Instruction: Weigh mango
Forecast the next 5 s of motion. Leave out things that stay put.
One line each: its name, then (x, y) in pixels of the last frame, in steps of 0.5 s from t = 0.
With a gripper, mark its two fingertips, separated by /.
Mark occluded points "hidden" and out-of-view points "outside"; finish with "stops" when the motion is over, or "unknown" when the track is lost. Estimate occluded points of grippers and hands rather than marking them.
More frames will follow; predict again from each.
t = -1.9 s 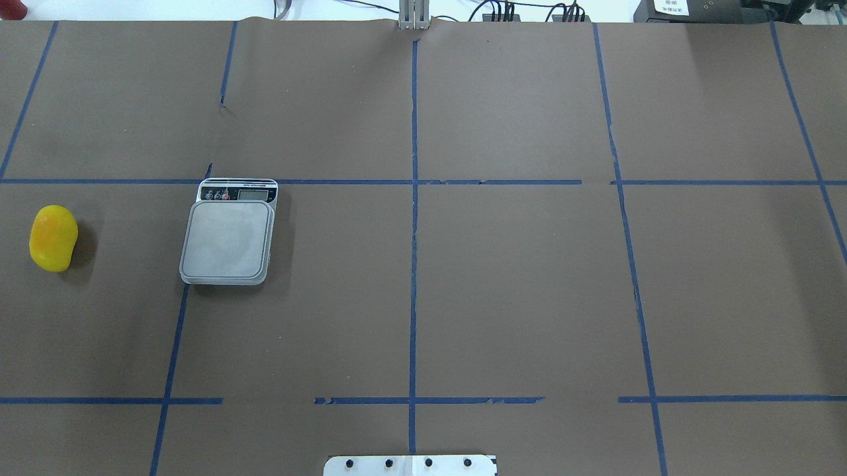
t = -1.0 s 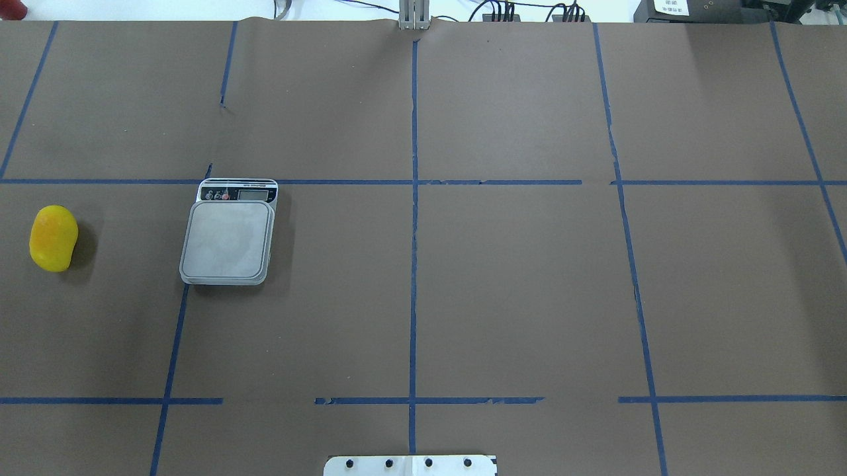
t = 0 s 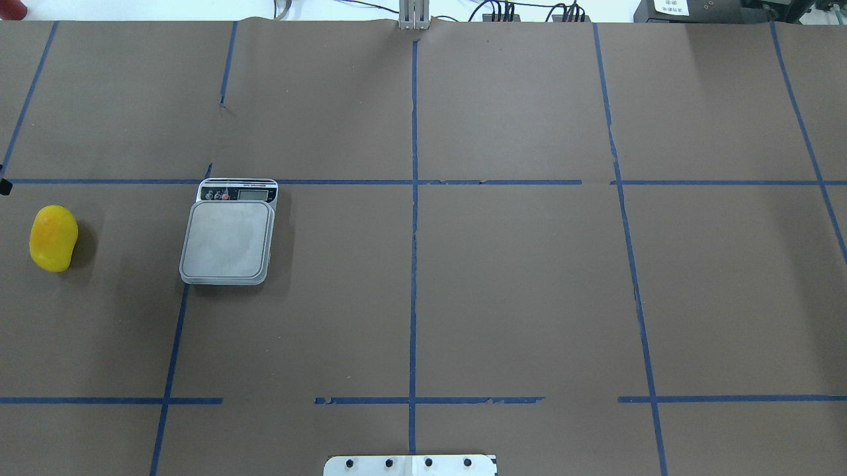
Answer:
yellow mango: (54, 238) (54, 238) (54, 238) (54, 238) (61, 237) (67, 236) (78, 224) (179, 212) (207, 224) (221, 241) (219, 227)
robot's left gripper: outside/(4, 190) outside/(42, 210) (2, 225)/(48, 223) (25, 233)/(70, 228) (39, 250)/(83, 247) (58, 250)/(88, 248) (92, 224)/(123, 220) (179, 227)/(210, 222) (208, 255)/(239, 255) (210, 259)/(239, 261) (207, 244)/(237, 246)

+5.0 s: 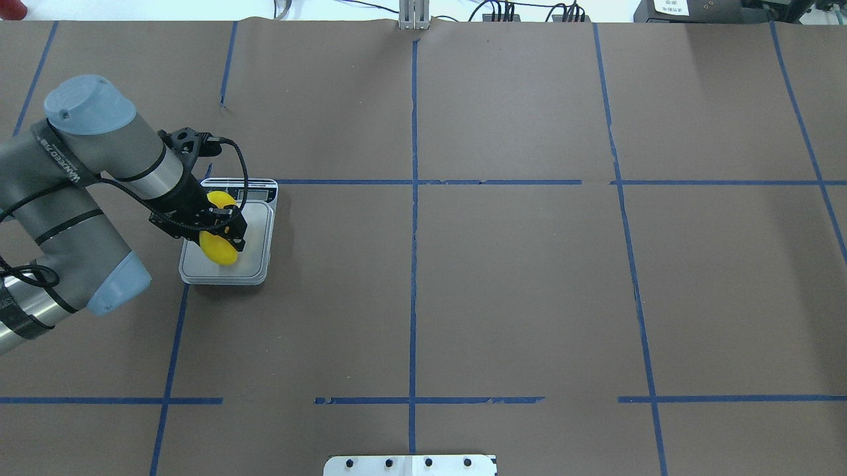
robot's left gripper: (207, 245)/(237, 246) (205, 243)/(235, 245) (196, 238)/(240, 239) (138, 191)/(187, 192) outside/(27, 169) outside outside outside outside outside outside

